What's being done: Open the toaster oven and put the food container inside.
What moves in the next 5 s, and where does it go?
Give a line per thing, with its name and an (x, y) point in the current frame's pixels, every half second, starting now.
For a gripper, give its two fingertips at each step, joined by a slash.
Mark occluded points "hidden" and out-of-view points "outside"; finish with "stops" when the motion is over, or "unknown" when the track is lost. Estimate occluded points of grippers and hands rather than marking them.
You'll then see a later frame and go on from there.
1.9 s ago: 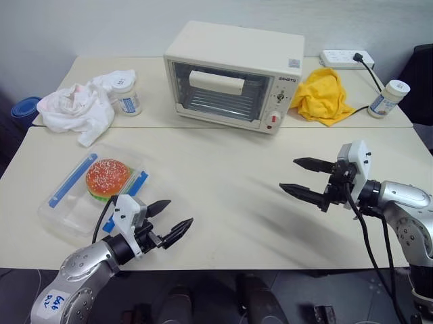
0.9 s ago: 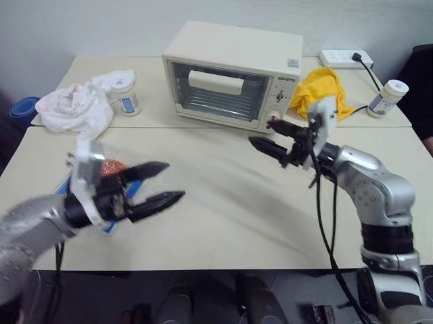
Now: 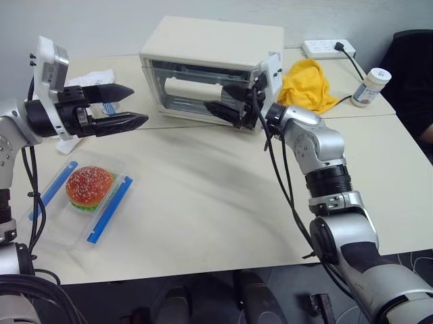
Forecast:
glass toaster oven door: (197, 95) (204, 92) (199, 93) (194, 96) (191, 114) (194, 115) (203, 124) (208, 138) (204, 141) (202, 140) (209, 143)
clear food container with burger: (78, 200) (83, 198) (80, 200) (76, 202) (75, 202) (76, 200) (86, 194) (93, 191) (90, 193) (89, 194) (97, 190)
left gripper: (135, 91)/(149, 117) (145, 67)/(156, 86) (135, 77)/(147, 105) (136, 71)/(150, 101) (166, 70)/(174, 83) (171, 97)/(176, 101) (176, 116)/(180, 120) (184, 135)/(187, 139) (149, 127)/(151, 135) (71, 162)/(94, 175) (30, 216)/(60, 212)
right gripper: (223, 87)/(204, 103) (207, 113)/(189, 129) (218, 91)/(199, 106) (215, 93)/(196, 108) (205, 126)/(187, 145) (206, 126)/(187, 143) (249, 145)/(236, 174) (279, 127)/(261, 153) (279, 122)/(264, 147) (261, 131)/(256, 157) (245, 132)/(243, 159)

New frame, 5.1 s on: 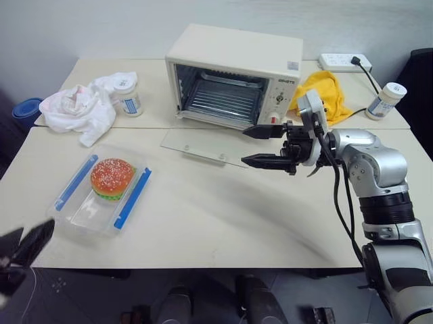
clear food container with burger: (99, 190) (92, 194) (94, 193) (97, 192) (99, 190) (97, 189) (118, 140) (177, 137) (216, 134) (214, 134) (213, 134)
left gripper: (24, 227)/(55, 218) (53, 221)/(76, 210) (64, 217)/(74, 213) (67, 215)/(71, 217) (87, 206)/(83, 217) (76, 208)/(74, 216) (85, 143)/(86, 150) (147, 123)/(148, 130) (187, 114)/(188, 121) (185, 136)/(186, 141) (183, 157)/(185, 161)
right gripper: (242, 132)/(241, 159) (243, 132)/(241, 158) (247, 133)/(244, 158) (249, 132)/(245, 156) (251, 131)/(247, 156) (257, 134)/(254, 162) (268, 138)/(263, 167) (285, 146)/(274, 173) (293, 152)/(278, 176) (269, 161)/(260, 176) (245, 170)/(241, 177)

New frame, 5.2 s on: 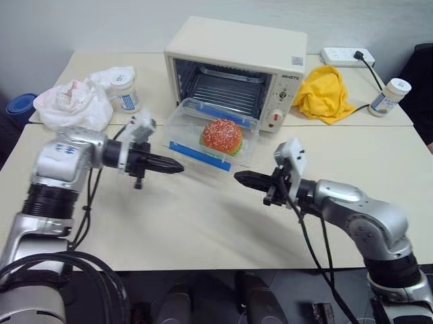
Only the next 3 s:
glass toaster oven door: (212, 142) (209, 142) (210, 142) (208, 142) (200, 142) (202, 138) (209, 100)
clear food container with burger: (212, 134) (214, 122) (217, 107) (218, 95) (209, 95) stops
left gripper: (182, 166)/(184, 169) (197, 145)/(199, 148) (204, 126)/(206, 129) (200, 112)/(203, 118) (153, 120)/(158, 138) (120, 119)/(124, 155) (102, 99)/(113, 133)
right gripper: (235, 173)/(234, 177) (235, 161)/(234, 164) (239, 150)/(237, 152) (242, 147)/(241, 150) (244, 174)/(242, 176) (235, 163)/(234, 165) (279, 120)/(267, 130)

